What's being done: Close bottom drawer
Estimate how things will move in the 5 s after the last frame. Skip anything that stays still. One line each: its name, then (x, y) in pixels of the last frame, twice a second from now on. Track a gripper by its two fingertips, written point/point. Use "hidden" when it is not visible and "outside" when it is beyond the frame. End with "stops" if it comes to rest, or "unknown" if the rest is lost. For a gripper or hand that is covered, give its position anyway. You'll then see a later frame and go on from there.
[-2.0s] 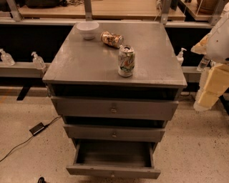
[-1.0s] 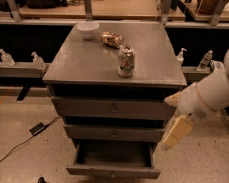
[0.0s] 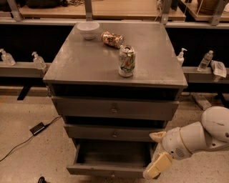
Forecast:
robot gripper with yellow fingers: (150, 135)/(145, 177) (149, 142)/(146, 179) (147, 150)/(148, 182) (143, 155)/(147, 182) (138, 160)/(143, 182) (132, 167)/(138, 182) (130, 169)/(135, 182) (129, 170)/(135, 182) (129, 173)/(133, 182) (129, 180)/(130, 182) (128, 181)/(129, 182)

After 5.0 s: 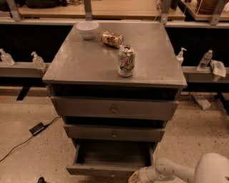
gray bottom drawer: (114, 160) (114, 156) (114, 155) (114, 154) (114, 153) (114, 150) (114, 150) (114, 149) (114, 147) stops
robot gripper with yellow fingers: (128, 181)/(129, 182) (129, 177)/(130, 180) (129, 174)/(129, 176) (128, 171)/(128, 173) (127, 168)/(127, 170) (125, 163)/(125, 165) (124, 161)/(124, 163) (124, 159)/(124, 161) (125, 156)/(125, 159) (126, 154)/(126, 156) (127, 152)/(127, 154)

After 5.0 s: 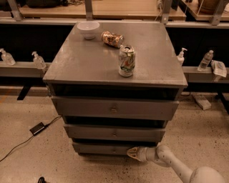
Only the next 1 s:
robot gripper with yellow fingers: (127, 152)/(127, 154) (129, 154)/(129, 156) (135, 162)/(135, 164)

